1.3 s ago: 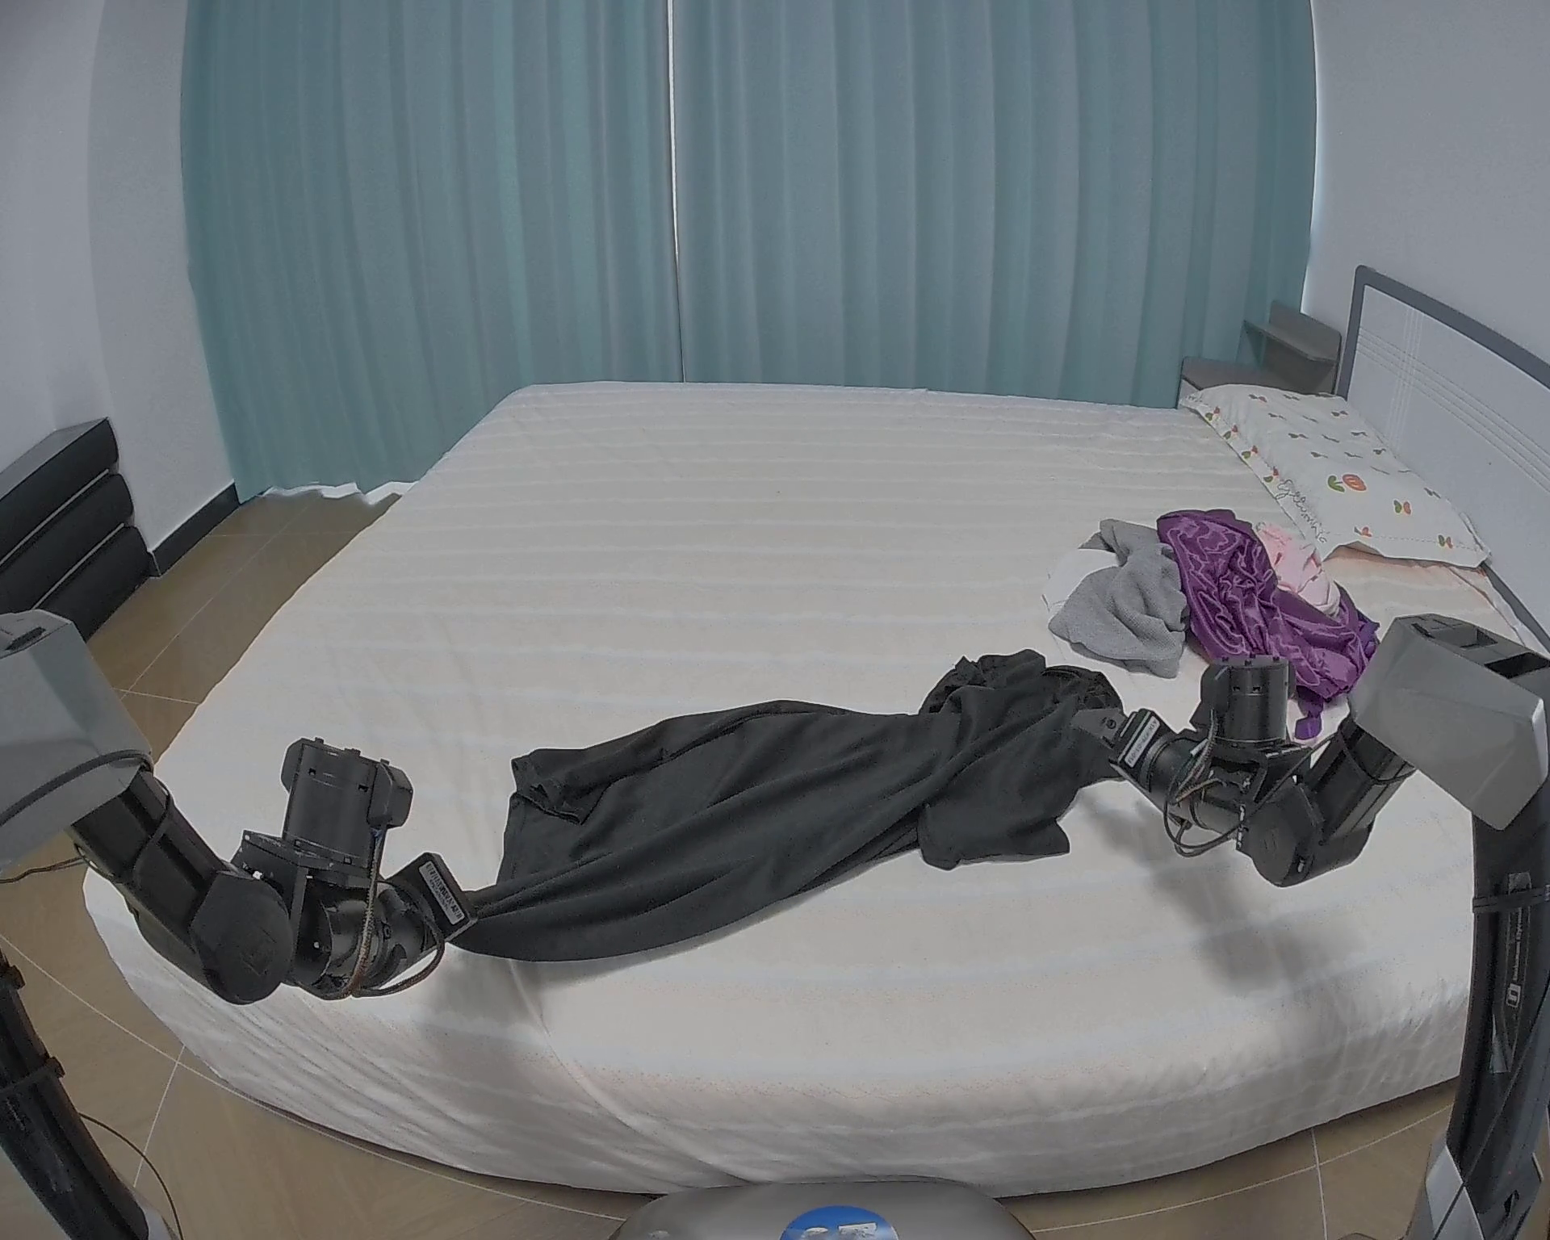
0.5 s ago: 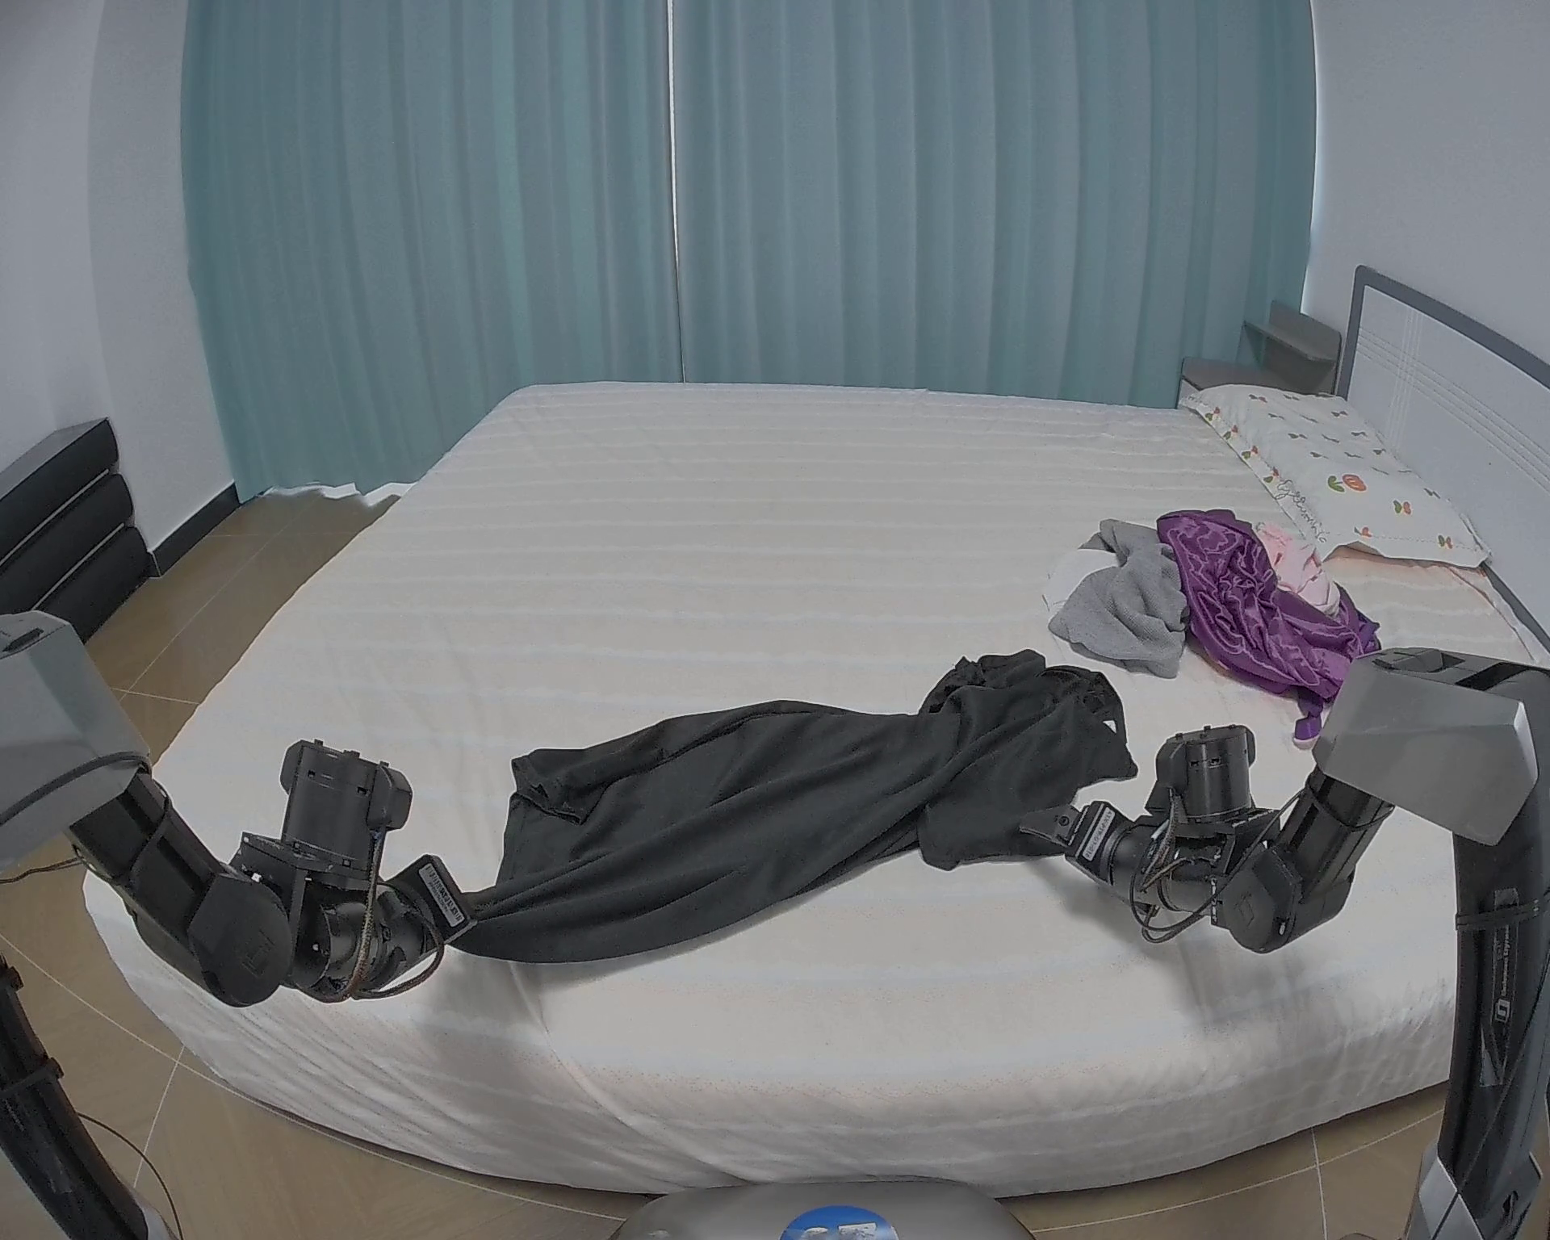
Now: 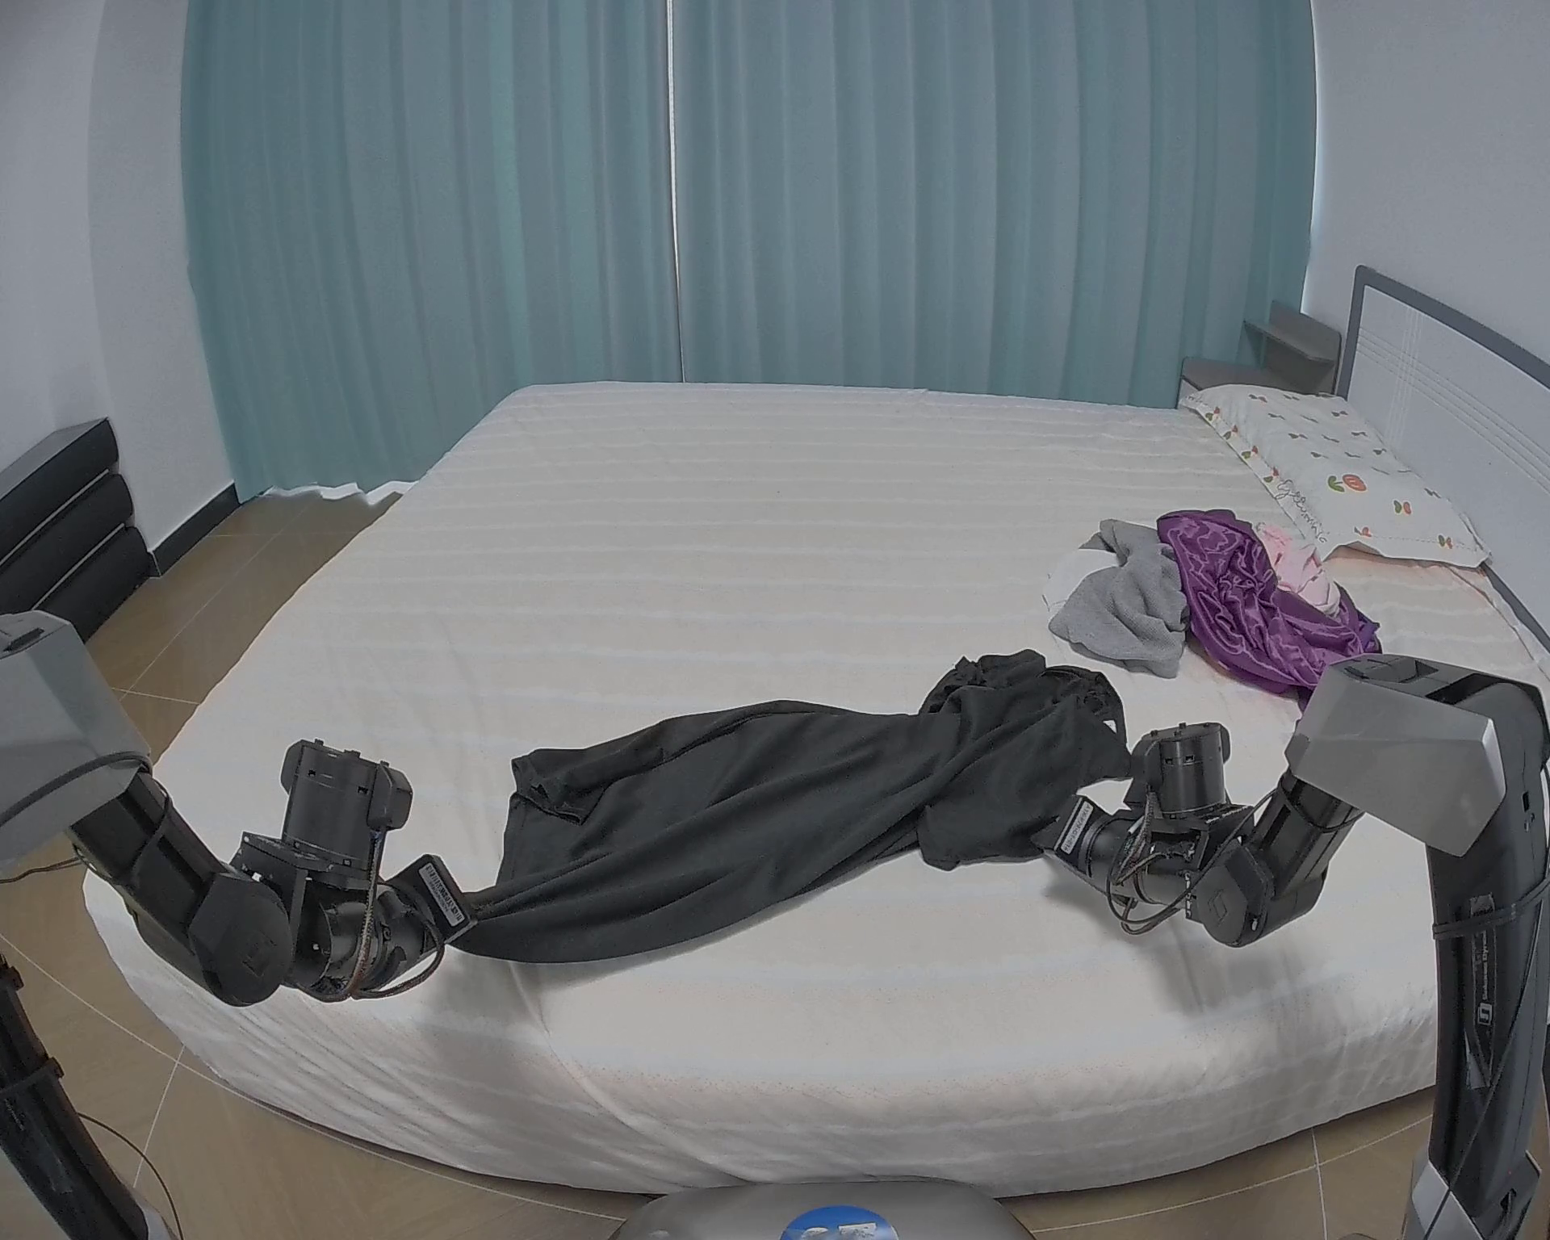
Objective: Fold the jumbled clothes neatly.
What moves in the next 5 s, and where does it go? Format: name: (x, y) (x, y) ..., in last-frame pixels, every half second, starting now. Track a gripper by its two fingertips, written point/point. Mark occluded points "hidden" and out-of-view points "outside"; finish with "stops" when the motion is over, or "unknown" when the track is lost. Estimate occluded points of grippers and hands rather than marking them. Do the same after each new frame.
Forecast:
black T-shirt: (809, 802) (825, 819) (841, 837) (857, 855) (853, 871) (851, 882) (852, 885) (854, 886) (872, 889) stops
robot's left gripper: (439, 923)/(445, 919) (439, 924)/(444, 920) (435, 929)/(441, 925) (427, 919)/(433, 916) (436, 945)/(442, 942) (410, 987)/(491, 945) (399, 981)/(496, 927) (398, 981)/(494, 927) (400, 984)/(498, 931) (406, 972)/(502, 916) (406, 942)/(495, 873)
robot's right gripper: (1044, 841)/(1048, 844) (1082, 859)/(1086, 862) (1166, 924)/(1169, 927) (1201, 984)/(1204, 986) (1200, 1031)/(1204, 1032) (1151, 1003)/(1226, 1027) (1161, 941)/(1229, 972) (1197, 984)/(1201, 985) (1246, 1008)/(1250, 1010) (1219, 985)/(1283, 1007) (1161, 889)/(1215, 941)

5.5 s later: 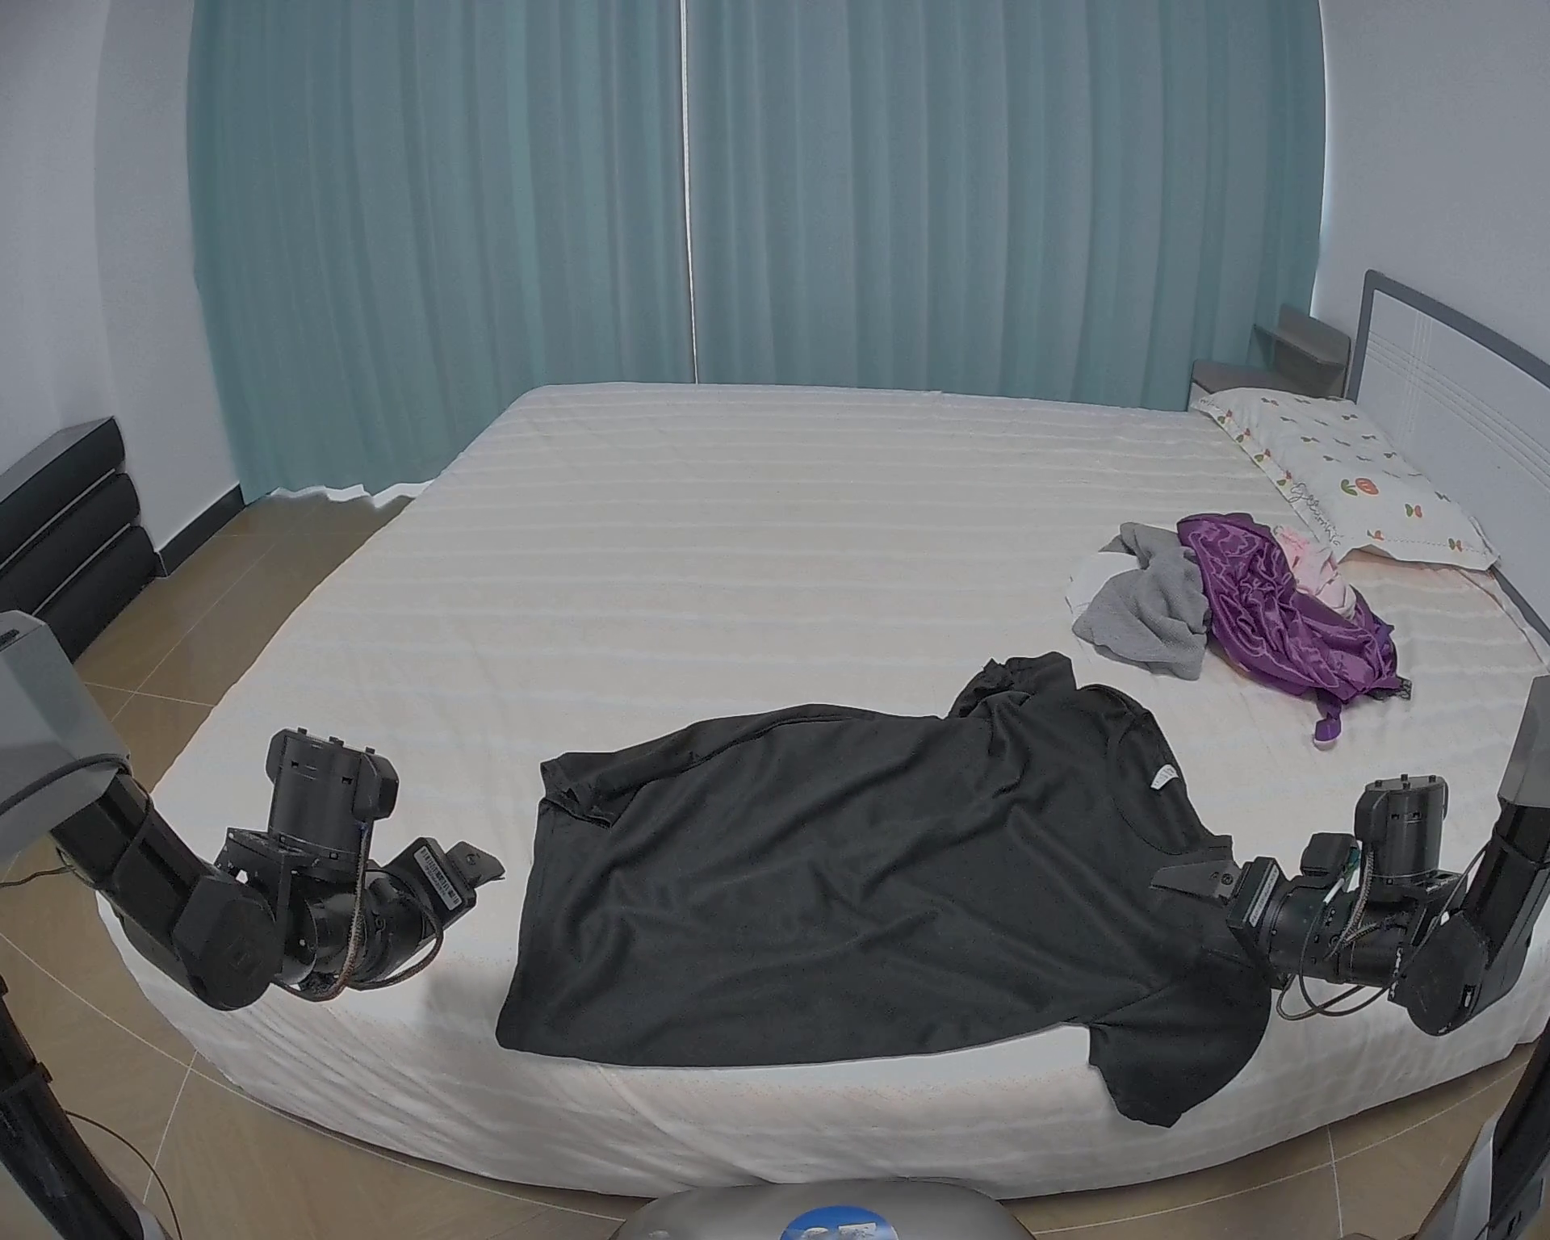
black T-shirt: (901, 891) (911, 925) (903, 932) (872, 942) (877, 969) (877, 968) (877, 967) (869, 963) stops
robot's left gripper: (408, 939)/(496, 869) (413, 942)/(501, 872) (422, 945)/(510, 874) (421, 938)/(508, 865) (443, 914)/(530, 839) (514, 866)/(596, 797) (525, 849)/(602, 784) (483, 768)/(538, 691) (471, 785)/(526, 707) (488, 788)/(541, 720) (504, 726)/(507, 722)
robot's right gripper: (1161, 880)/(1211, 941) (1159, 888)/(1209, 949) (1158, 893)/(1208, 954) (1156, 897)/(1206, 957) (1150, 903)/(1201, 962) (1148, 913)/(1200, 972) (1149, 915)/(1200, 973) (1151, 910)/(1202, 970) (1151, 911)/(1202, 970) (1150, 915)/(1201, 973) (1150, 902)/(1200, 961)

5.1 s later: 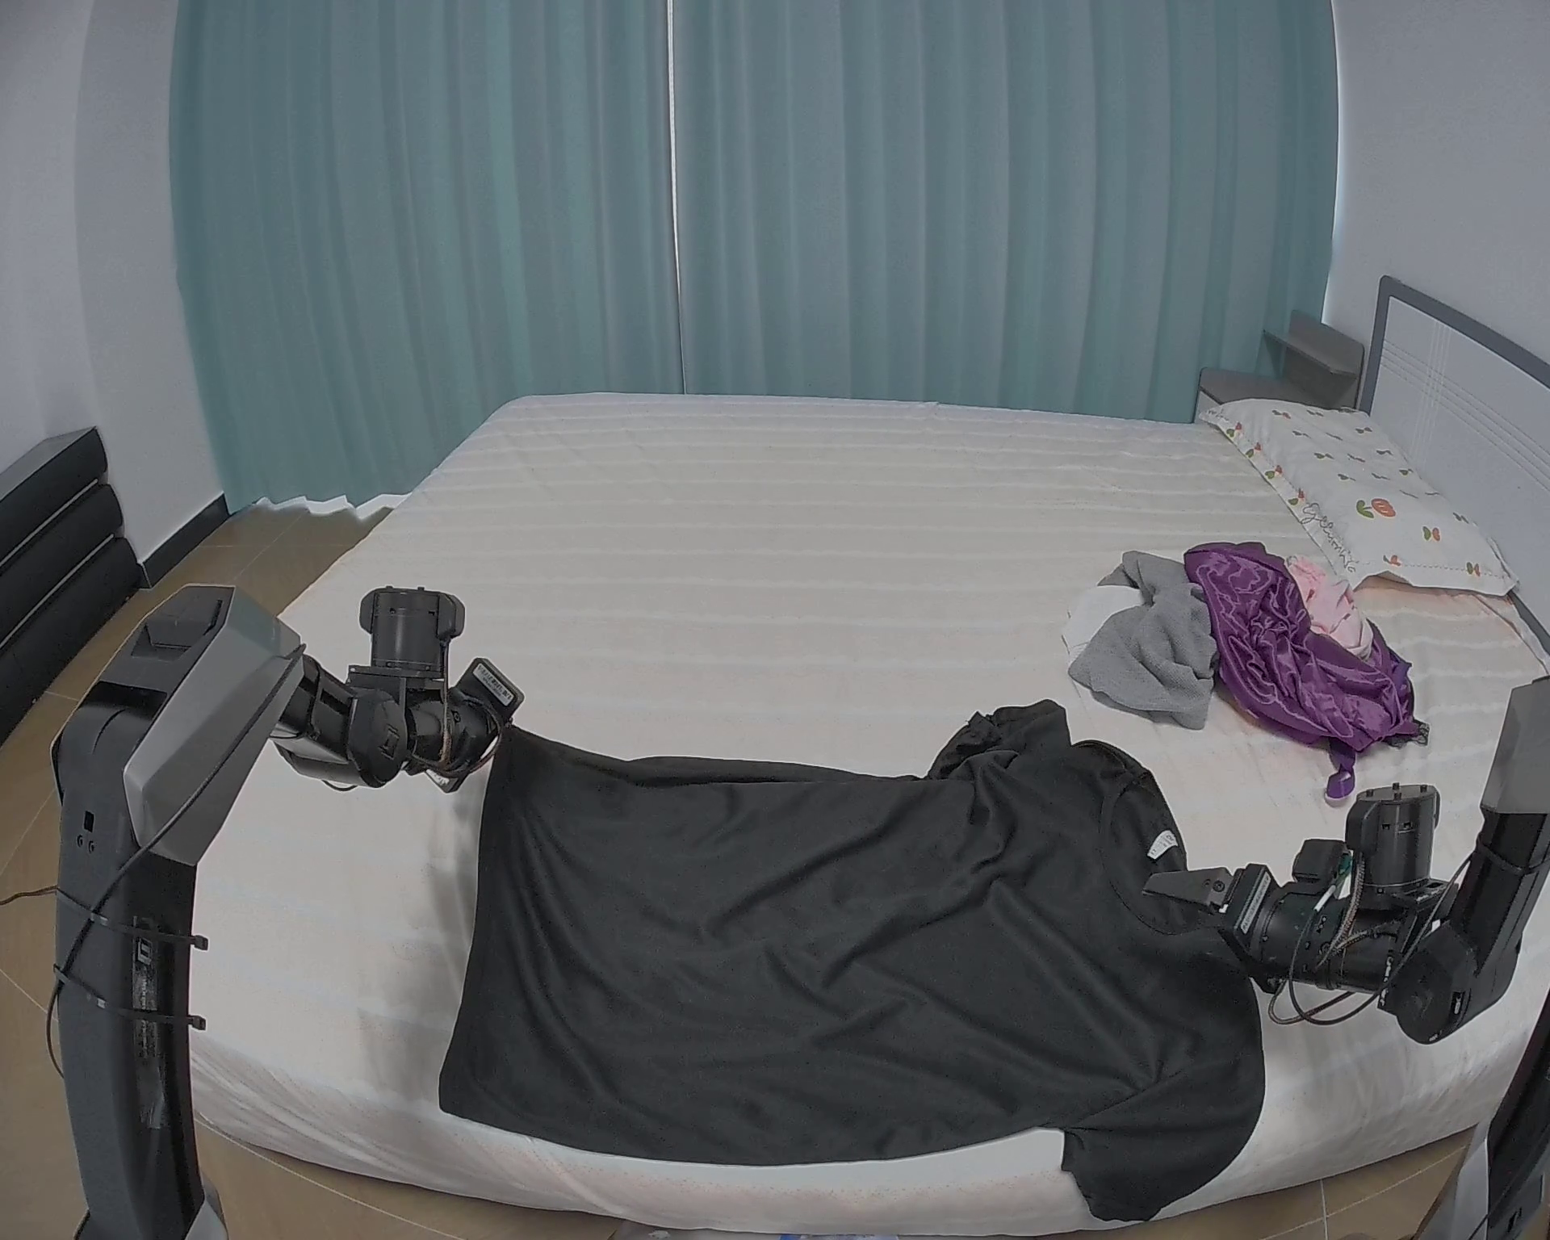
black T-shirt: (862, 957) (858, 951) (856, 948) (855, 947) (855, 947) (860, 932) (865, 918) (891, 921) stops
robot's left gripper: (501, 722)/(505, 718) (488, 703)/(491, 699) (485, 695)/(488, 691) (474, 692)/(477, 688) (472, 696)/(475, 691) (472, 698)/(475, 693) (462, 665)/(465, 661) (481, 668)/(484, 664) (490, 710)/(516, 679) (523, 742)/(587, 676) (545, 755)/(603, 698)
robot's right gripper: (1150, 887)/(1200, 946) (1146, 829)/(1201, 888) (1133, 743)/(1188, 806) (1121, 726)/(1178, 781) (1078, 722)/(1141, 763) (1107, 743)/(1111, 745) (1159, 690)/(1163, 693) (1164, 692)/(1168, 695) (1134, 705)/(1183, 741) (1141, 711)/(1195, 763) (1135, 712)/(1189, 765)

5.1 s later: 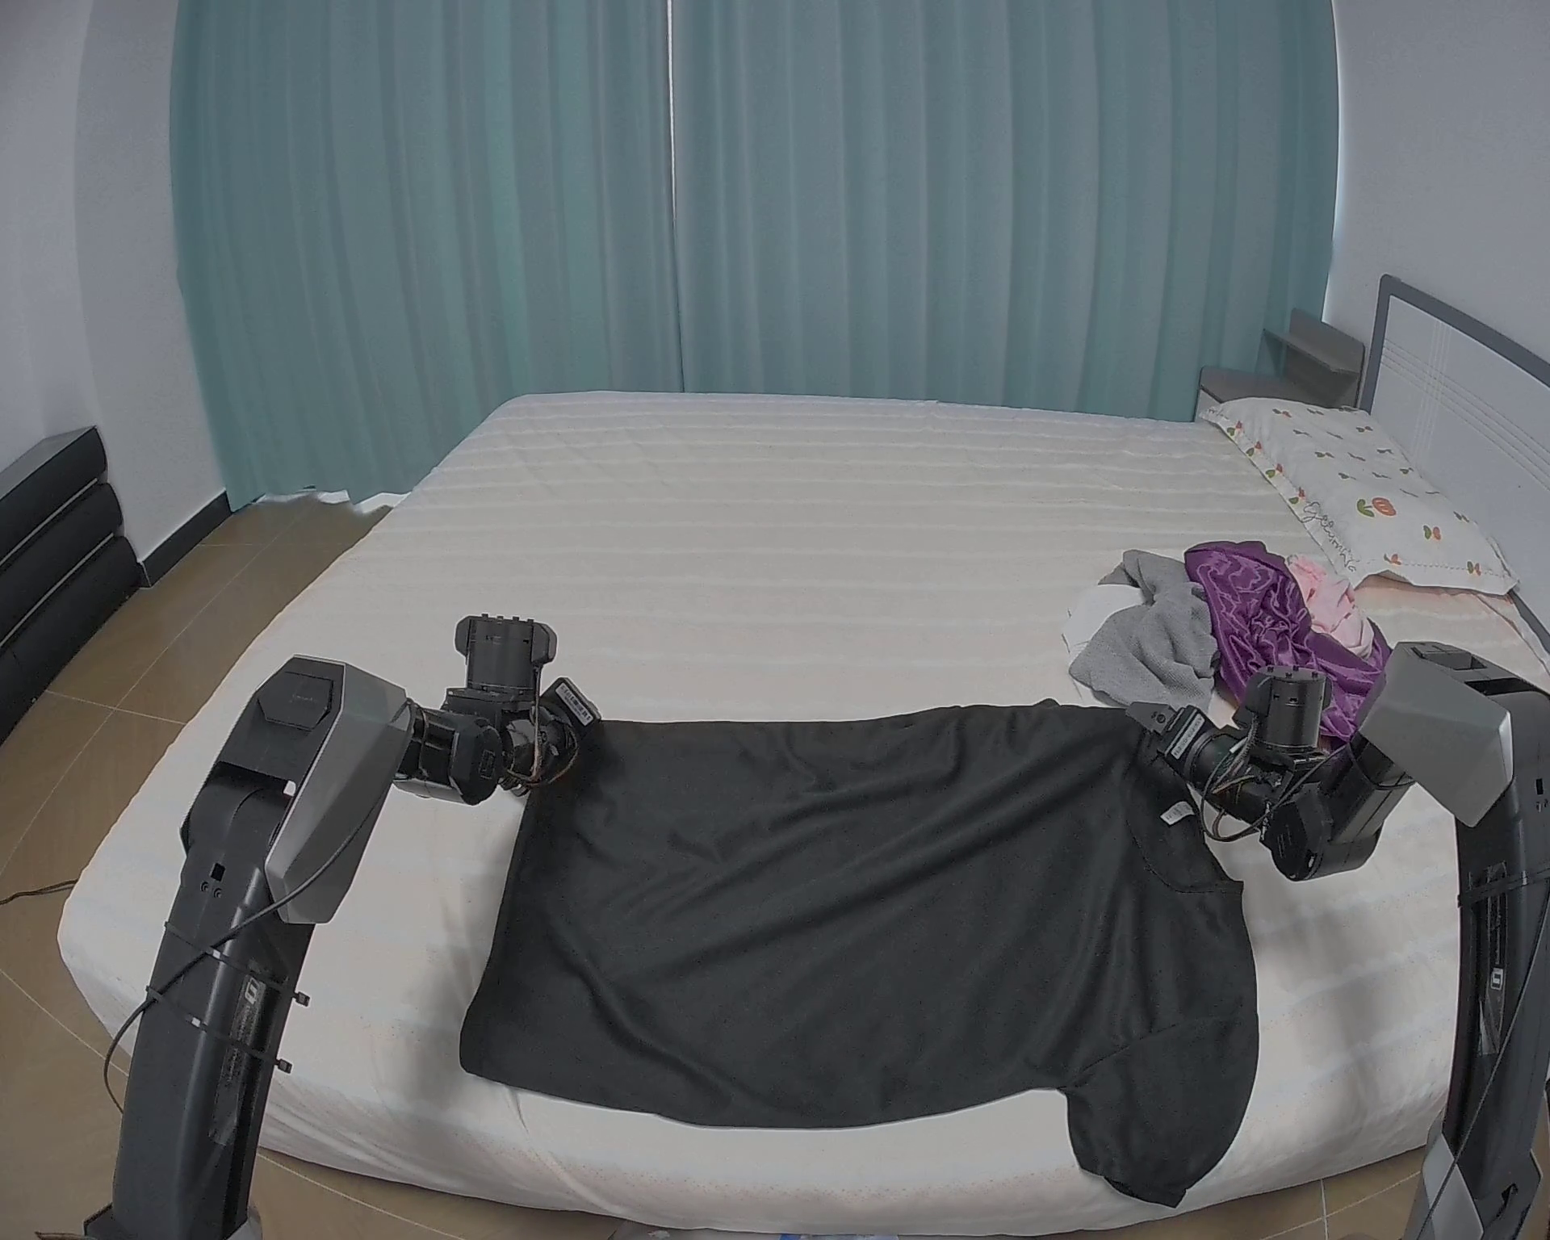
black T-shirt: (891, 923) (886, 918) (879, 913) (879, 915) (876, 904) (876, 901) (877, 906) (877, 906) (876, 897) (872, 881) (860, 876)
robot's left gripper: (554, 747)/(593, 710) (545, 706)/(549, 703) (516, 691)/(520, 687) (506, 704)/(510, 700) (508, 694)/(512, 690) (503, 710)/(530, 682) (471, 765)/(534, 699) (440, 835)/(511, 758) (437, 970)/(506, 883) (437, 982)/(504, 892) (446, 982)/(512, 889)
robot's right gripper: (1135, 713)/(1189, 765) (1134, 711)/(1187, 763) (1118, 697)/(1173, 747) (1111, 717)/(1123, 727) (1153, 684)/(1156, 686) (1140, 691)/(1164, 713) (1131, 713)/(1184, 769) (1153, 773)/(1203, 833) (1174, 891)/(1220, 946) (1176, 905)/(1222, 960) (1166, 917)/(1213, 970)

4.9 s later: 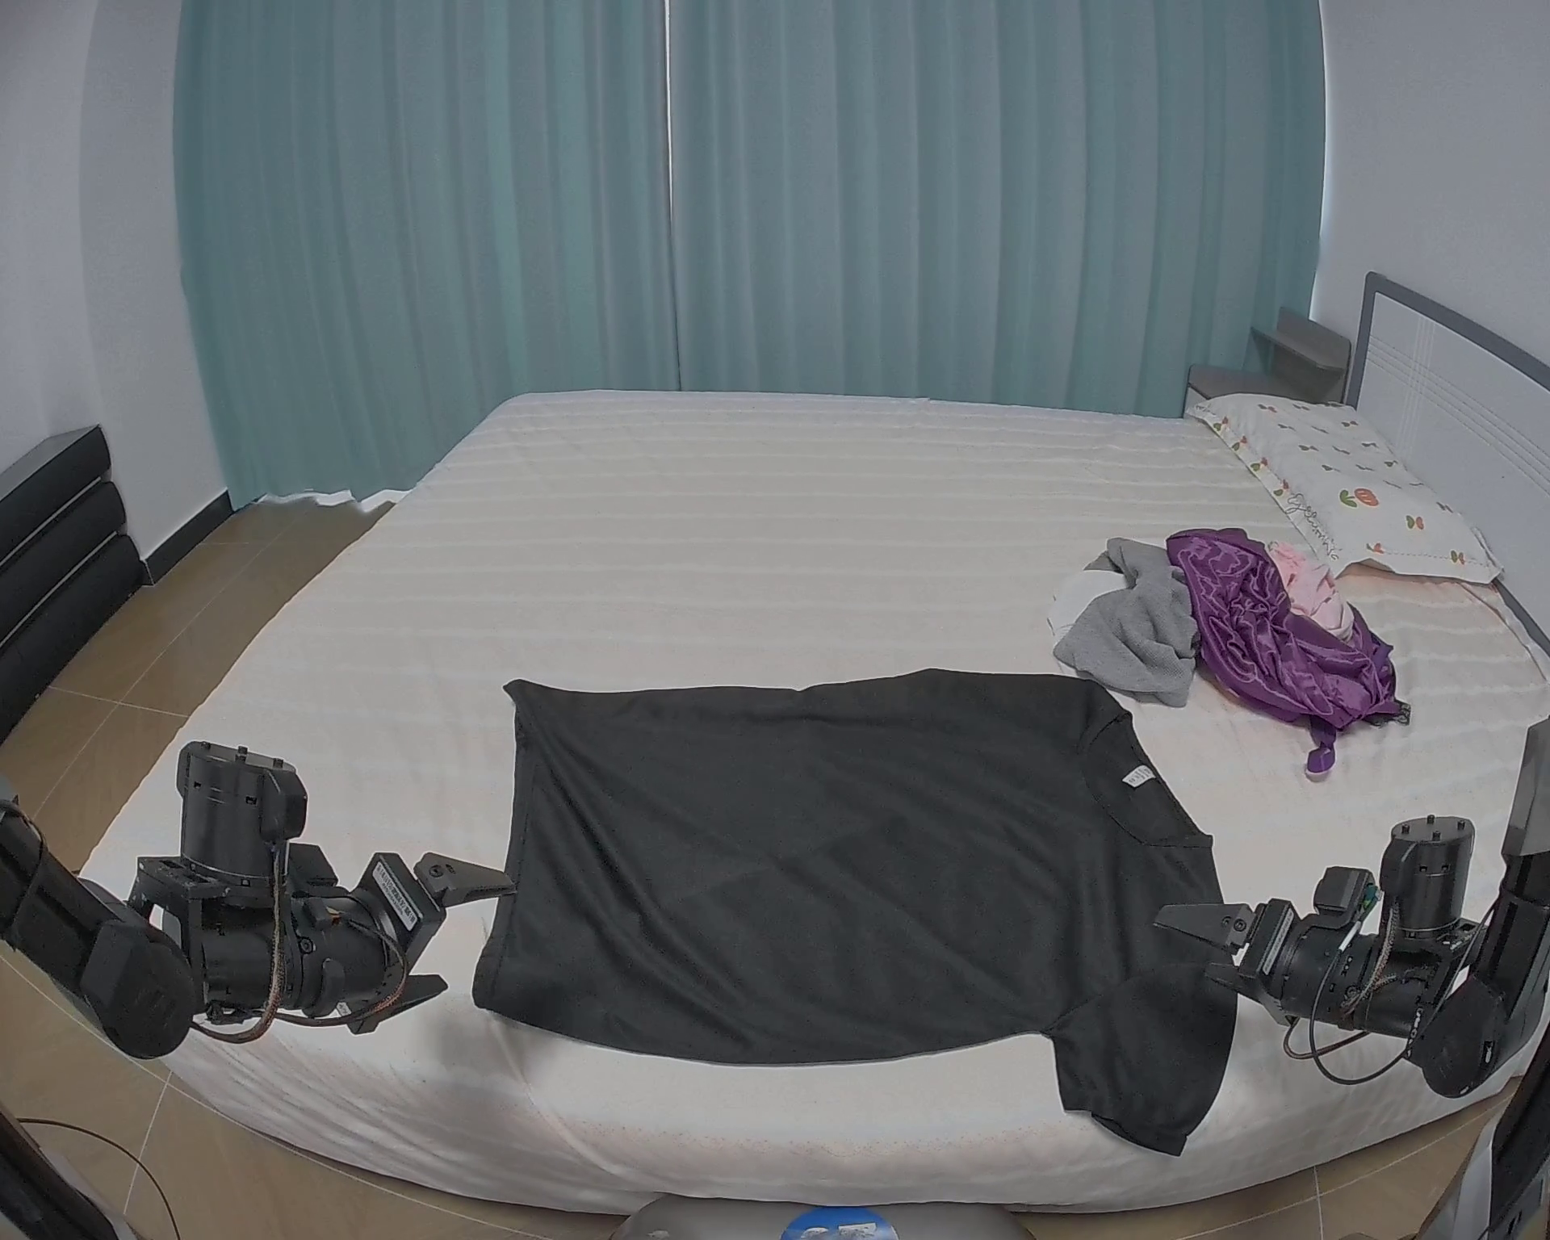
black T-shirt: (867, 874) (831, 882) (831, 882) (831, 882) (814, 879) stops
robot's left gripper: (444, 979)/(509, 885) (428, 998)/(500, 911) (430, 1002)/(502, 922) (448, 1003)/(466, 988) (410, 1015)/(415, 1011) (397, 1006)/(402, 1003) (400, 1003)/(405, 1000) (401, 1005)/(406, 1002) (402, 1007)/(408, 1003) (410, 1008)/(415, 1005) (407, 1022)/(445, 999)
robot's right gripper: (1166, 916)/(1214, 969) (1164, 923)/(1211, 976) (1162, 926)/(1210, 979) (1162, 926)/(1210, 979) (1162, 928)/(1211, 981) (1153, 948)/(1205, 999) (1134, 978)/(1189, 1025) (1154, 1028)/(1158, 1030) (1176, 1036)/(1180, 1038) (1185, 1037)/(1188, 1038) (1154, 1023)/(1209, 1045)

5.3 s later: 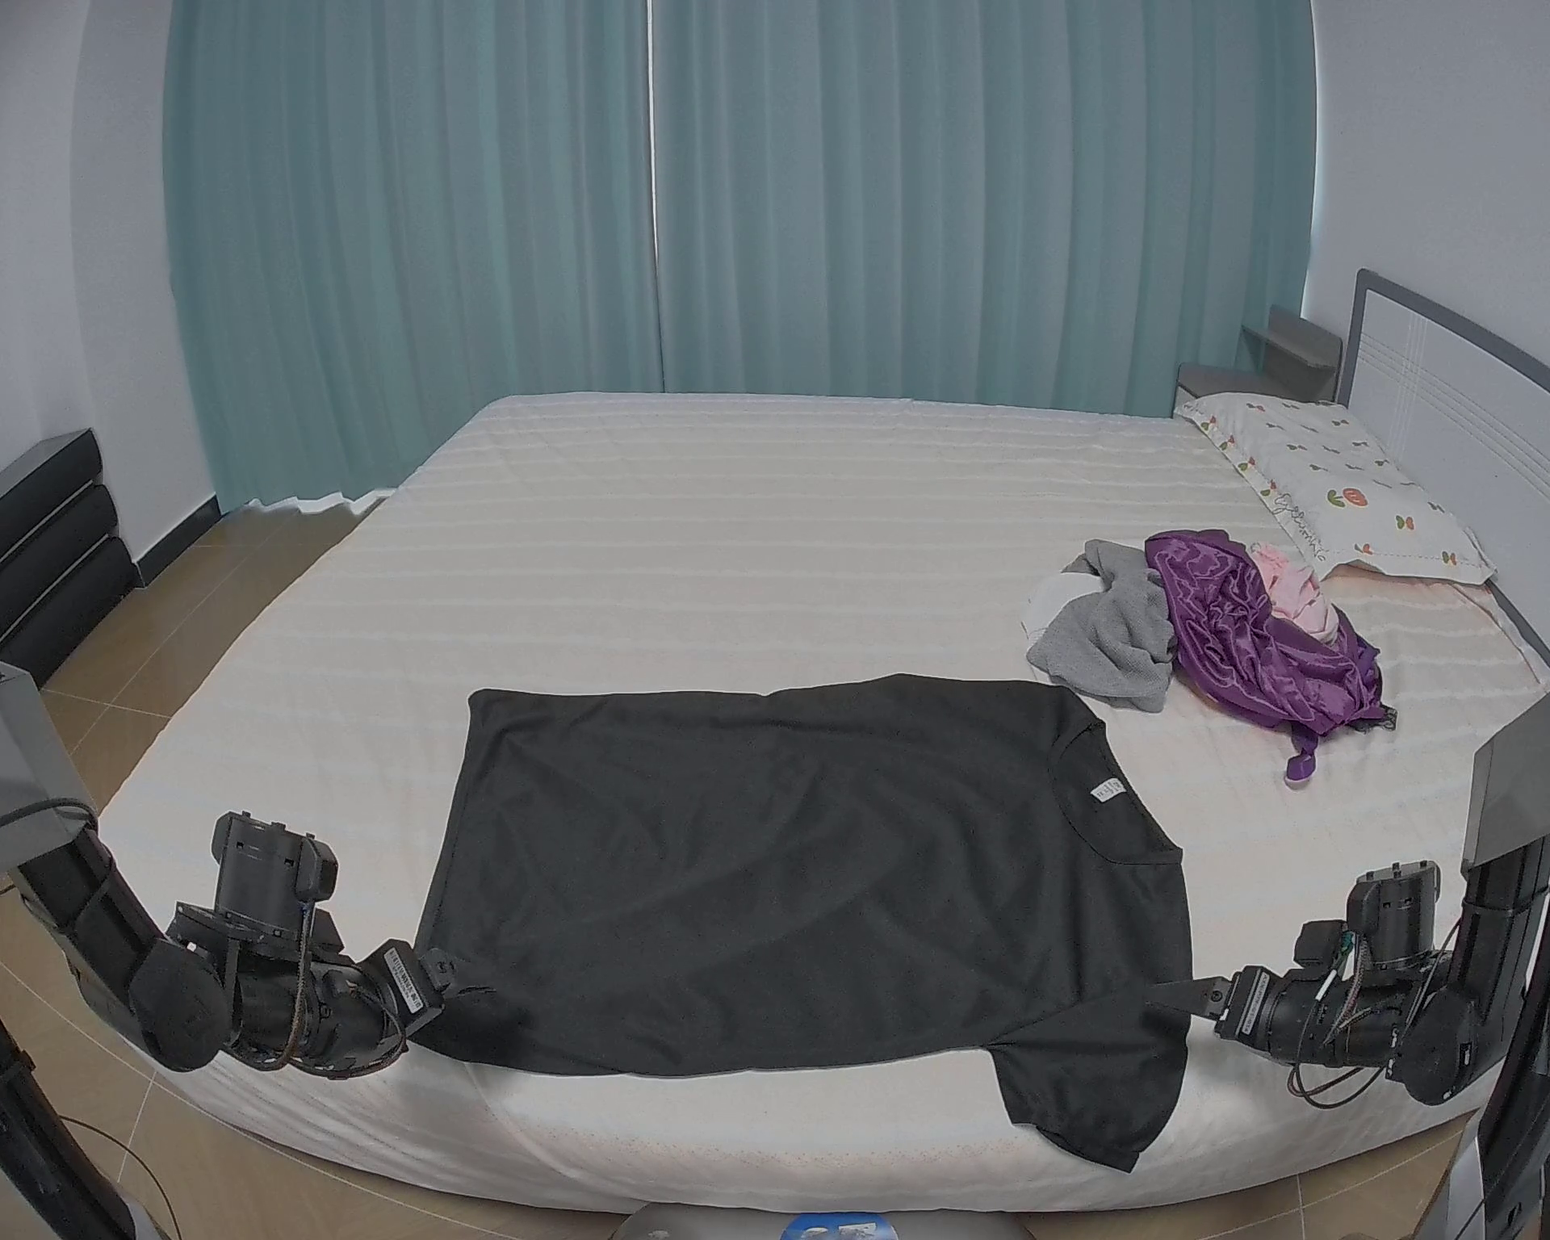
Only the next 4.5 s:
robot's left gripper: (402, 1040)/(485, 981) (402, 1012)/(477, 948) (392, 1009)/(465, 957) (397, 1011)/(471, 972) (397, 1027)/(473, 999) (396, 1026)/(472, 998) (396, 1029)/(472, 1001) (400, 1021)/(475, 991) (432, 1010)/(448, 1004) (425, 966)/(429, 964)

